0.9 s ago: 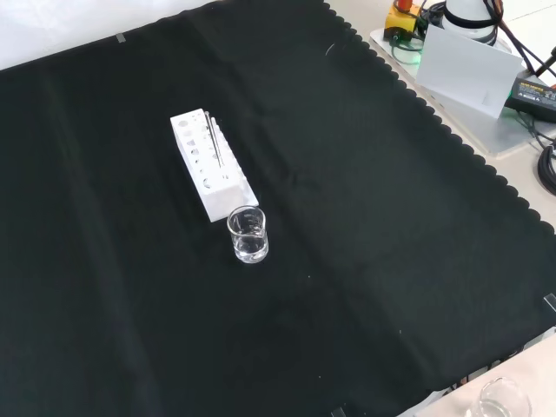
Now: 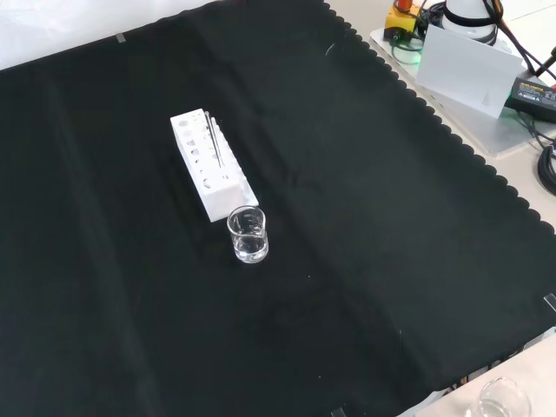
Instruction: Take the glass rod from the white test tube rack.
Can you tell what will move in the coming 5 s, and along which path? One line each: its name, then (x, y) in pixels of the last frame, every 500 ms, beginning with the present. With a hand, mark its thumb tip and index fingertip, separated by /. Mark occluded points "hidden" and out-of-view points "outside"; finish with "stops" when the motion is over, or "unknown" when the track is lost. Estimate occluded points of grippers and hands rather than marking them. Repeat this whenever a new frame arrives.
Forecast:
white five-fingered robot hand: outside outside outside outside outside outside outside (281, 22)/(218, 15) (261, 53)/(200, 51) (241, 75)/(181, 75) (226, 89)/(168, 90)

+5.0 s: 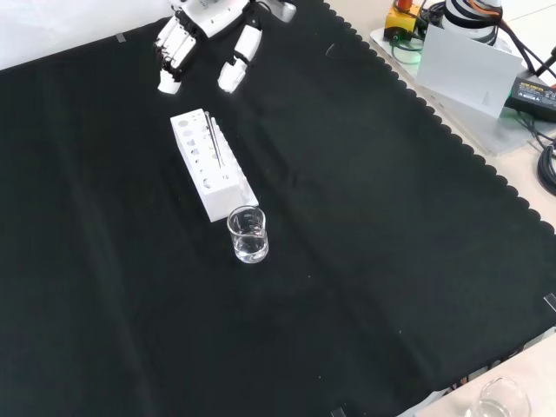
white five-fingered robot hand: (226, 89)/(168, 90) (225, 102)/(171, 104) (224, 113)/(173, 117) (221, 119)/(174, 124) (220, 122)/(179, 128) (222, 123)/(185, 129) (221, 124)/(192, 130) (218, 124)/(201, 129) (218, 125)/(208, 129) (220, 122)/(210, 125) (222, 116)/(210, 118)

